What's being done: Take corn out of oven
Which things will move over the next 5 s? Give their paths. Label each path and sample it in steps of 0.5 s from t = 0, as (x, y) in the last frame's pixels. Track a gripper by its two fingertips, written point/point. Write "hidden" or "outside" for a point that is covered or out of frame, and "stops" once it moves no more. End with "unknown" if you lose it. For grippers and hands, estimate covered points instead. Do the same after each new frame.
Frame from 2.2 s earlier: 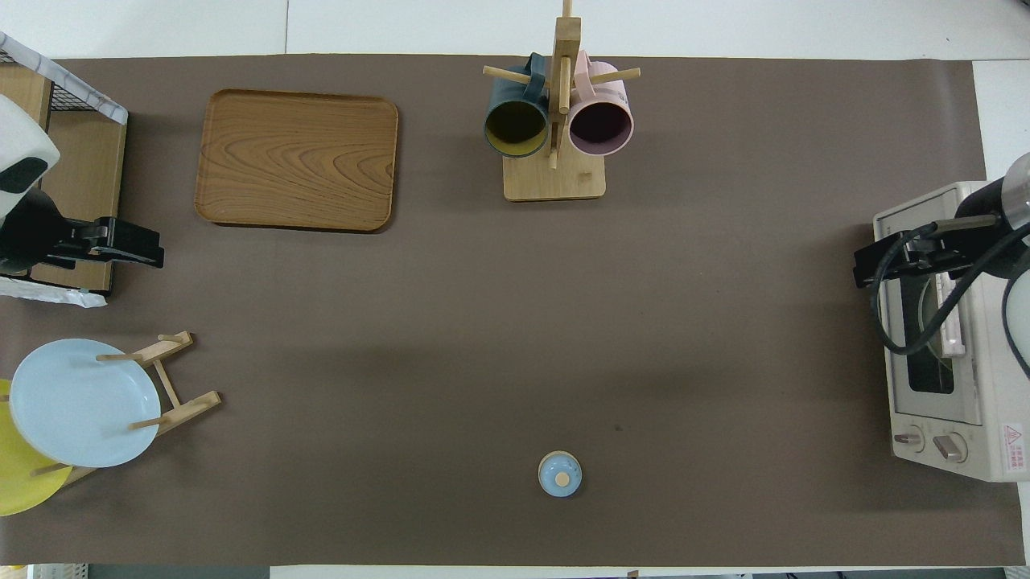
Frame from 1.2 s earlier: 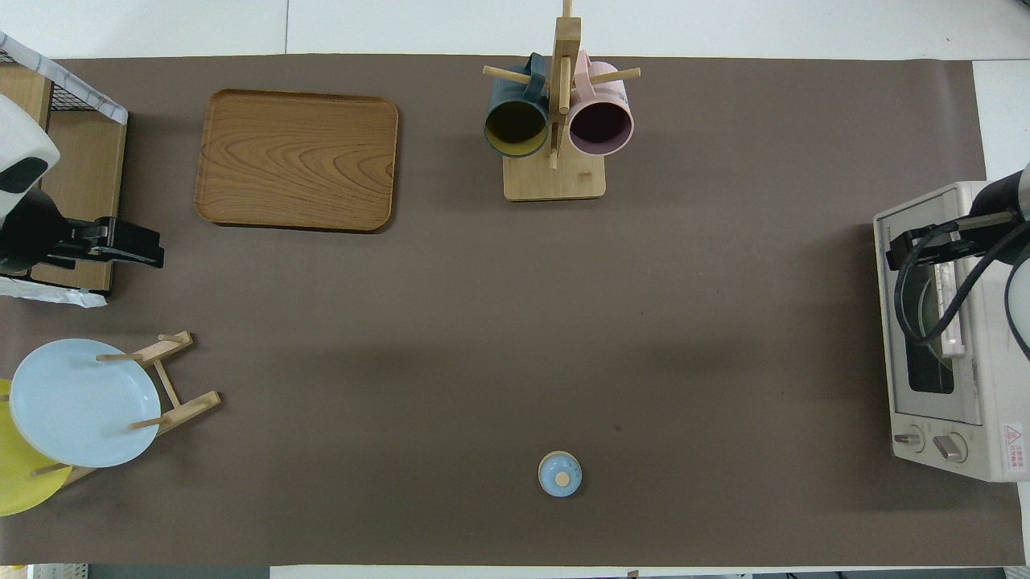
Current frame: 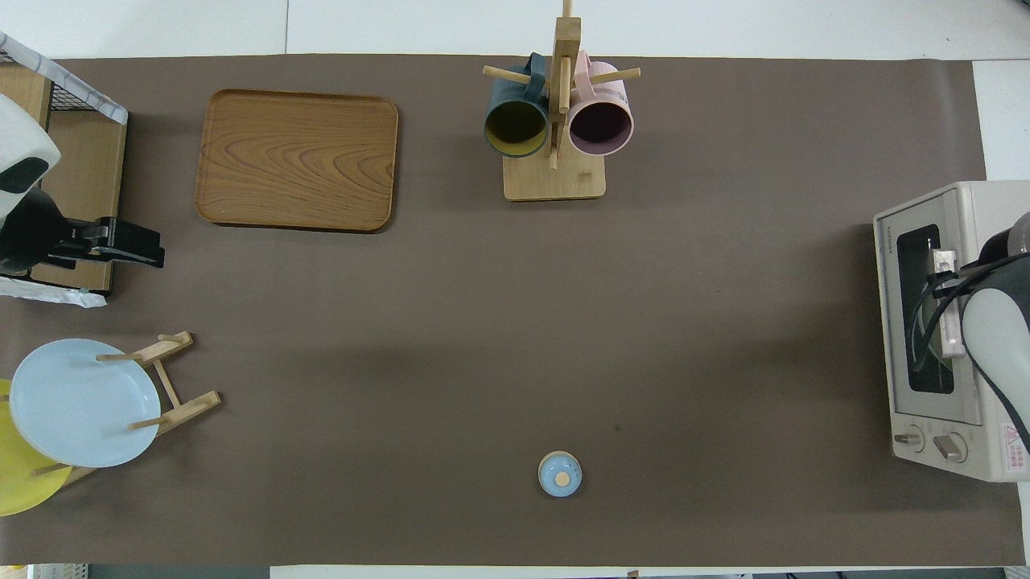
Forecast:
toaster oven door with glass window: (930, 306) (930, 306) (906, 308) (874, 312) (850, 314) (838, 315) stops
robot's right gripper: (950, 288)/(949, 288) (948, 290)/(947, 290) (917, 291)/(917, 291) (848, 295)/(847, 295) (800, 298)/(800, 298) (780, 301)/(779, 301) (767, 306)/(766, 306) (720, 293)/(718, 293) (824, 292)/(780, 293) (871, 307)/(826, 305) (874, 327)/(837, 324)

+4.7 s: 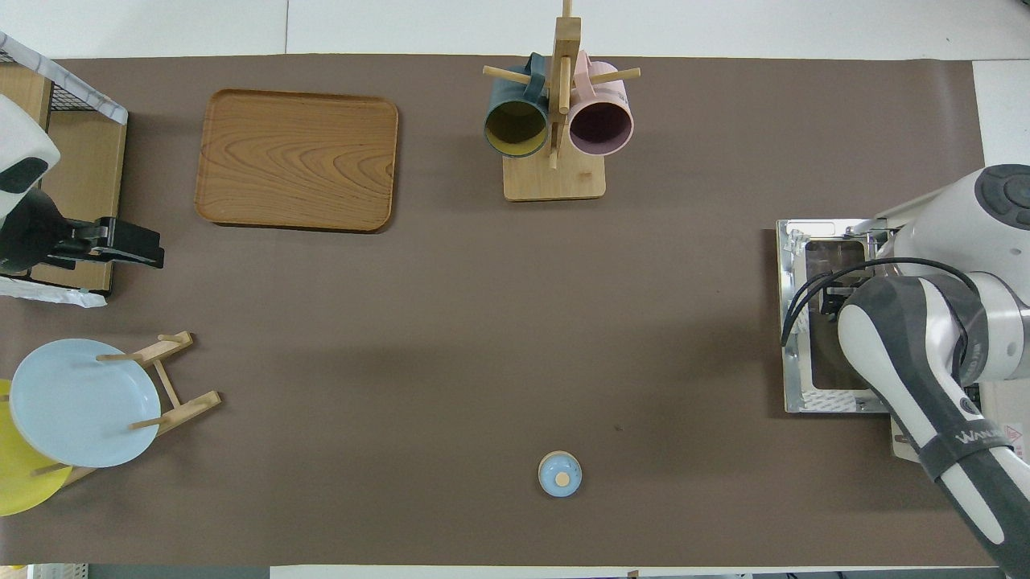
pale green plate: hidden hidden hidden hidden hidden (566, 315) (536, 318) (529, 322) stops
yellow corn cob: hidden hidden hidden hidden hidden (574, 318) (539, 316) hidden hidden (528, 317) (528, 317)
robot's left gripper: (153, 255)/(69, 258) (153, 255)/(69, 258) (153, 255)/(69, 258) (152, 255)/(69, 257) (152, 255)/(68, 257) (151, 251)/(67, 253) (146, 244)/(62, 247) (146, 239)/(61, 242) (183, 236)/(103, 235) (306, 257)/(237, 248) (400, 261)/(337, 248)
robot's right gripper: (875, 316)/(833, 314) (866, 333)/(849, 331) (841, 334)/(836, 334) (727, 339)/(725, 339) (607, 331)/(605, 331) (501, 306)/(499, 306) (480, 314)/(478, 313) (475, 309)/(451, 302) (532, 260)/(504, 253) (648, 252)/(610, 247) (755, 245)/(697, 242)

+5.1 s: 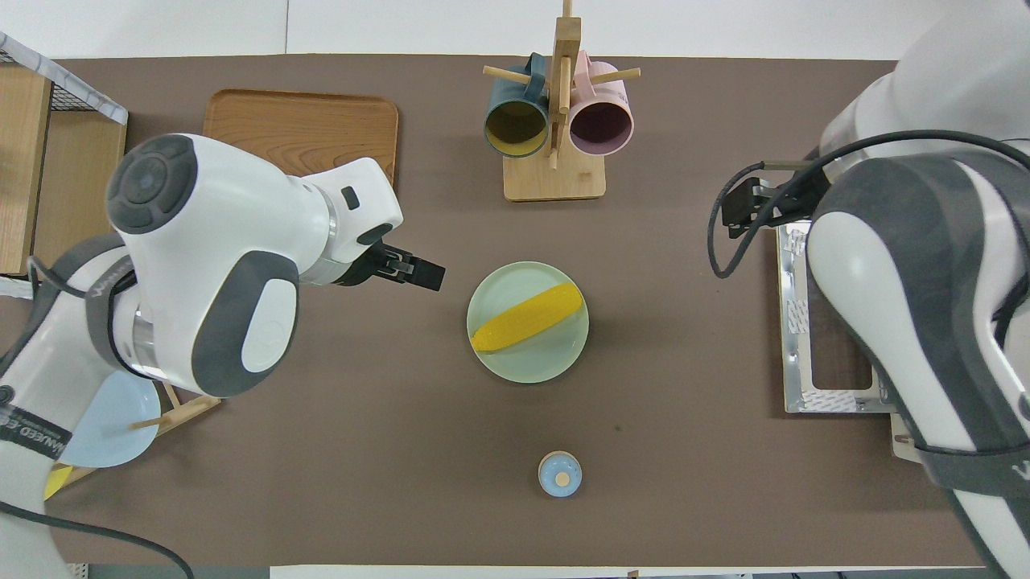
toaster oven door with glass window: (834, 315) (834, 315) (834, 315) (834, 315) (834, 315) (834, 315) (834, 315) (837, 315) (855, 314) (887, 310) (923, 307)
yellow corn cob: (528, 317) (528, 317) (528, 317) (528, 317) (531, 319) (536, 322) (502, 300) (409, 252) (318, 195) (272, 147) (277, 140)
robot's left gripper: (432, 273)/(371, 254) (506, 313)/(455, 282) (551, 309)/(505, 275) (561, 337)/(519, 300) (551, 342)/(511, 307) (545, 334)/(521, 314) (532, 317)/(503, 300) (434, 257)/(400, 252) (322, 193)/(288, 195) (289, 145)/(258, 150) (293, 140)/(263, 145)
robot's right gripper: (809, 233)/(734, 230) (912, 245)/(828, 245) (846, 287)/(806, 287) (773, 328)/(772, 329) (754, 356)/(754, 356) (759, 368)/(759, 368) (775, 373)/(774, 373) (778, 373)/(778, 373) (819, 361)/(818, 361) (886, 333)/(885, 333) (952, 334)/(951, 335)

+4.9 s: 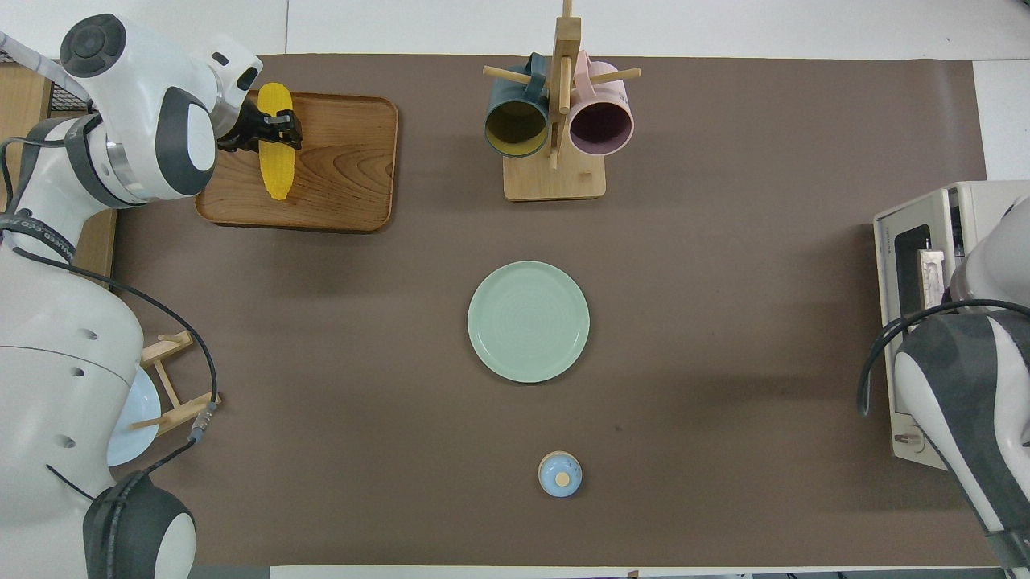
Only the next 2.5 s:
robot's left gripper: (293, 140)/(263, 145) (293, 135)/(257, 141) (271, 111)/(216, 122) (163, 122)/(92, 136) (104, 194)/(20, 210) (101, 258)/(13, 274)
robot's right gripper: (947, 334)/(946, 334) (963, 337)/(962, 337) (956, 312)/(955, 312) (886, 280)/(885, 280) (900, 284)/(867, 288) (952, 282)/(866, 287)

